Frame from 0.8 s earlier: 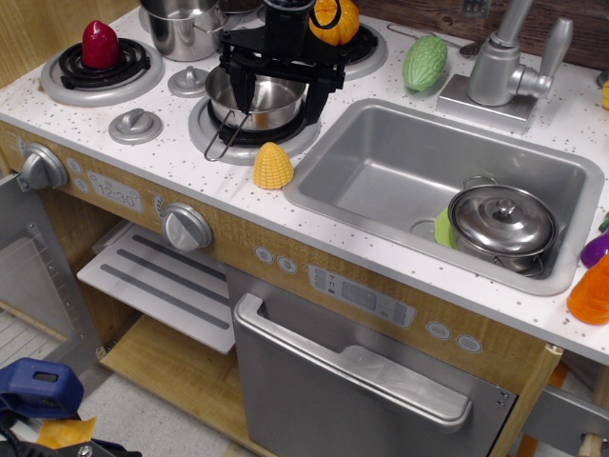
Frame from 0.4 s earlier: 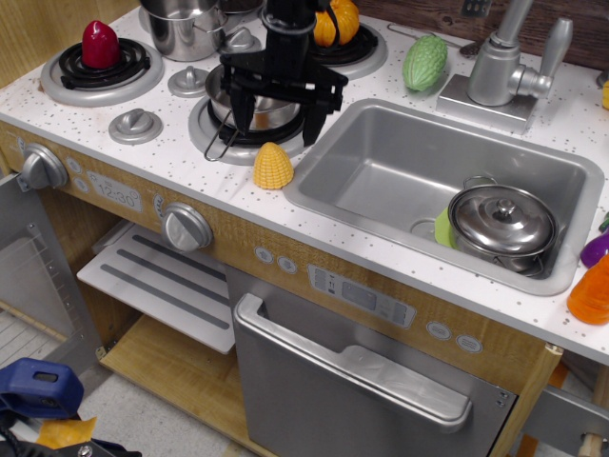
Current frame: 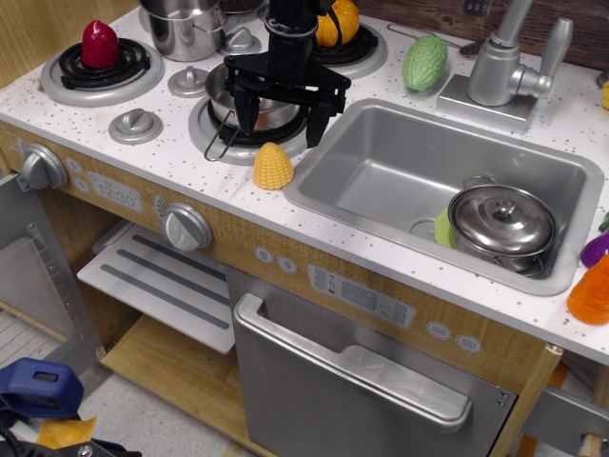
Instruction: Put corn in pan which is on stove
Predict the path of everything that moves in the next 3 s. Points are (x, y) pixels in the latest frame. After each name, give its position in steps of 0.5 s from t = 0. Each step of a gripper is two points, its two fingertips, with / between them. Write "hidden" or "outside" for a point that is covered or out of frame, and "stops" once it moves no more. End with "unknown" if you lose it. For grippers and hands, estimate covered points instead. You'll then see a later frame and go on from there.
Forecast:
yellow toy corn: (273, 168) (273, 168) (273, 168) (269, 169) (287, 146) (273, 93) (265, 62)
black gripper: (247, 134)/(312, 147) (249, 150)/(313, 159) (245, 167)/(306, 172) (243, 176)/(293, 179) (265, 149)/(310, 160) (249, 95)/(292, 109) (240, 62)/(282, 79)

